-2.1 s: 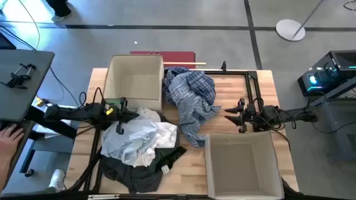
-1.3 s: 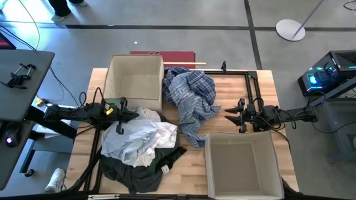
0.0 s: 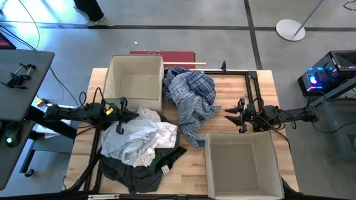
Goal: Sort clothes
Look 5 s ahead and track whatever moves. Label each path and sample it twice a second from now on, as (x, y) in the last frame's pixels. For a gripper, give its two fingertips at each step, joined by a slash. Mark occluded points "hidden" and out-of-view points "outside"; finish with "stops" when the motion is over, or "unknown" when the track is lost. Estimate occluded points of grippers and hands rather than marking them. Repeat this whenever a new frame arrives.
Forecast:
light blue striped shirt: (192, 109) (192, 109) (192, 109) (192, 109) (192, 109) (193, 109) (193, 109) (198, 103) (204, 96) (210, 98) (217, 115)
navy plaid shirt: (189, 88) (189, 88) (189, 88) (189, 88) (189, 88) (189, 88) (188, 89) (187, 90) (187, 92) (187, 94) (188, 95)
robot's right gripper: (224, 116)/(224, 111) (224, 116)/(224, 111) (225, 114)/(225, 109) (250, 93)/(248, 89) (212, 89)/(215, 84) (191, 99)/(193, 93) (184, 106)/(186, 99) (182, 100)/(182, 99) (205, 86)/(205, 85) (235, 70)/(235, 69) (296, 102)/(296, 102)

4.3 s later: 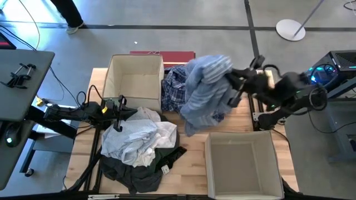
light blue striped shirt: (207, 91) (215, 108) (222, 125) (227, 139) (232, 149) (236, 159) (237, 163) stops
robot's right gripper: (224, 68)/(224, 68) (292, 108)/(292, 107) (257, 115)/(257, 114) (246, 145)/(246, 145) (244, 163)/(244, 163) (256, 171)/(259, 165) (234, 155)/(236, 147) (226, 164)/(225, 157) (226, 169)/(225, 166) (226, 158)/(226, 157) (230, 162)/(231, 158)

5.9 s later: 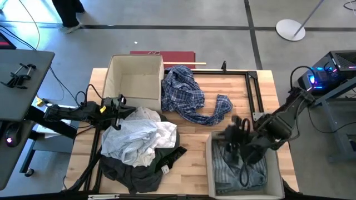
navy plaid shirt: (190, 97) (190, 97) (190, 97) (191, 98) (187, 95) (229, 96) (236, 119) (231, 148) (233, 154) (236, 154) (236, 156)
robot's right gripper: (215, 142)/(216, 134) (184, 111)/(186, 102) (177, 105)/(180, 95) (180, 106)/(180, 104) (189, 88)/(189, 88) (255, 79)/(255, 79) outside (256, 129)/(256, 127) (237, 152)/(237, 151) (243, 162)/(243, 161) (246, 169)/(248, 165)

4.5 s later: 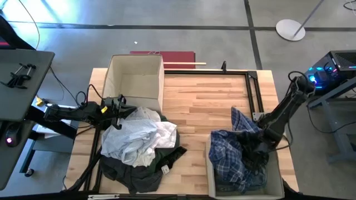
robot's right gripper: (243, 162)/(243, 161) (246, 169)/(248, 165) (256, 151)/(258, 148) (224, 157)/(224, 154) (235, 162)/(235, 161) (228, 166)/(228, 162) (234, 127)/(237, 123) (234, 115)/(242, 109) (240, 116)/(243, 113) (228, 117)/(228, 117) (234, 122)/(234, 122)

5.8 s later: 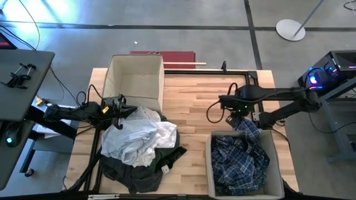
robot's left gripper: (137, 108)/(137, 108) (137, 108)/(137, 108) (137, 108)/(137, 108) (137, 108)/(137, 108) (137, 108)/(137, 108) (137, 108)/(137, 108) (137, 107)/(137, 107) (133, 101)/(133, 101) (148, 106)/(148, 106) (132, 134)/(132, 134) (129, 135)/(131, 142)
robot's right gripper: (237, 120)/(241, 115) (235, 118)/(235, 118) (227, 135)/(227, 135) (235, 162)/(235, 162) (234, 162)/(235, 161) (233, 163)/(233, 160) (220, 139)/(221, 135) (189, 130)/(189, 126) (168, 132)/(168, 123) (162, 139)/(161, 129) (162, 139)/(162, 129)

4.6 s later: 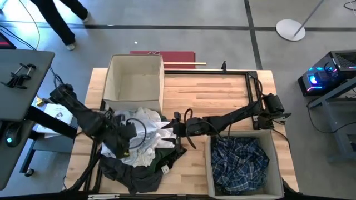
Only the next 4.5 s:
pale grey-blue shirt: (128, 140) (128, 140) (128, 138) (137, 135) (137, 81) (106, 49) (110, 51) (126, 59) (138, 68) (137, 82)
robot's left gripper: (131, 137)/(131, 138) (132, 133)/(134, 142) (140, 142)/(140, 145) (148, 129)/(148, 129) (123, 61)/(124, 61) outside (103, 11)/(103, 11) (129, 4)/(129, 4) (136, 63)/(136, 63) (136, 92)/(137, 94)
robot's right gripper: (162, 139)/(161, 129) (162, 139)/(162, 130) (163, 140)/(163, 130) (164, 144)/(164, 134) (164, 144)/(164, 134) (163, 145)/(163, 135) stops

